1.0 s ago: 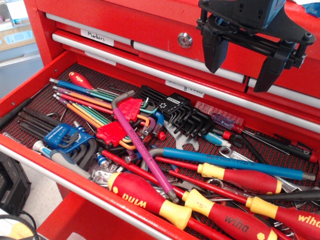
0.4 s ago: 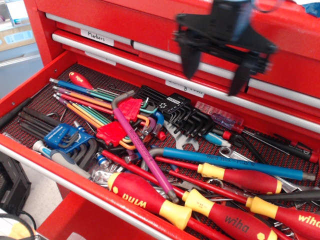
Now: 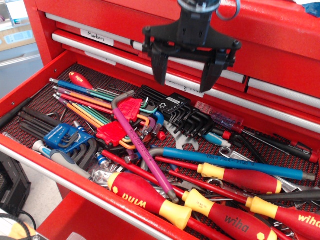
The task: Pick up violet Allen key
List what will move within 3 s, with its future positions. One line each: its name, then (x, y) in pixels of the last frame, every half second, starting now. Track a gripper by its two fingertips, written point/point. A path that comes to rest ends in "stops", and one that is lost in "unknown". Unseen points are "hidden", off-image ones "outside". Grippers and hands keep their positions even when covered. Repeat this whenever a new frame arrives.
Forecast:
violet Allen key: (139, 145) (139, 145) (139, 145) (139, 145) (137, 146) (126, 145) (103, 111)
black robot gripper: (161, 85)/(203, 92) (136, 117)/(176, 116) (110, 149)/(149, 140) (114, 155)/(147, 147) (123, 149)/(139, 144) (117, 142)/(132, 141) (96, 103)/(113, 104)

